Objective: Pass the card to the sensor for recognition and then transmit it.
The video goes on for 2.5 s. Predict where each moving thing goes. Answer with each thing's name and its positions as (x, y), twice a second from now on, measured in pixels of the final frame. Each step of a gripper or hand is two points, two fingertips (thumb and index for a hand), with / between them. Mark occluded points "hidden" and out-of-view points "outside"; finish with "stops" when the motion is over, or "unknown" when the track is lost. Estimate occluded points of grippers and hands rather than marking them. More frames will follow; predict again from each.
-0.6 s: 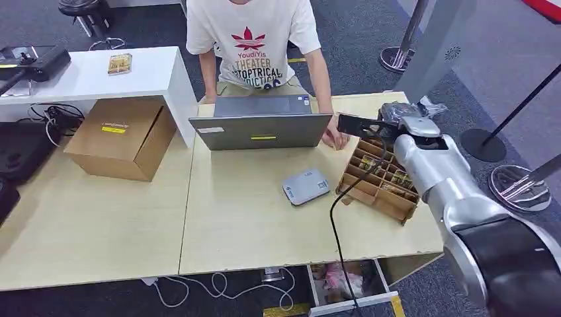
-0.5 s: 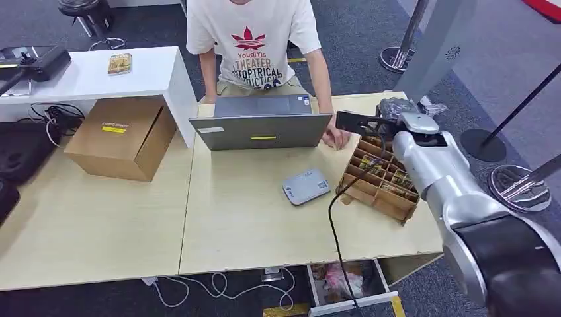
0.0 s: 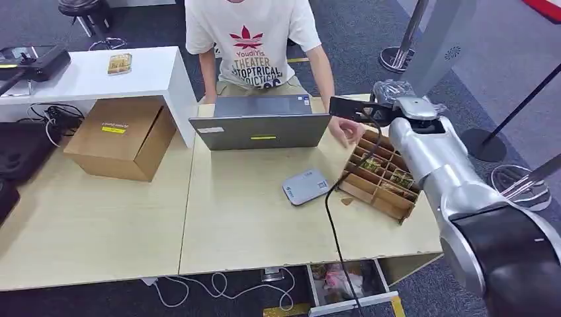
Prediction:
small white card: hidden hidden (287, 83) (273, 85) (270, 85) (268, 85)
robot gripper: (351, 106)/(352, 111) (316, 89)/(318, 95) (292, 82)/(294, 88) (280, 83)/(281, 89) (276, 83)/(278, 89) (274, 82)/(276, 88)
human hand on the right: (345, 144)/(358, 140) (344, 150)/(356, 146) (342, 167)/(352, 149) (347, 155)/(361, 145) (348, 150)/(363, 144) (348, 146)/(362, 143)

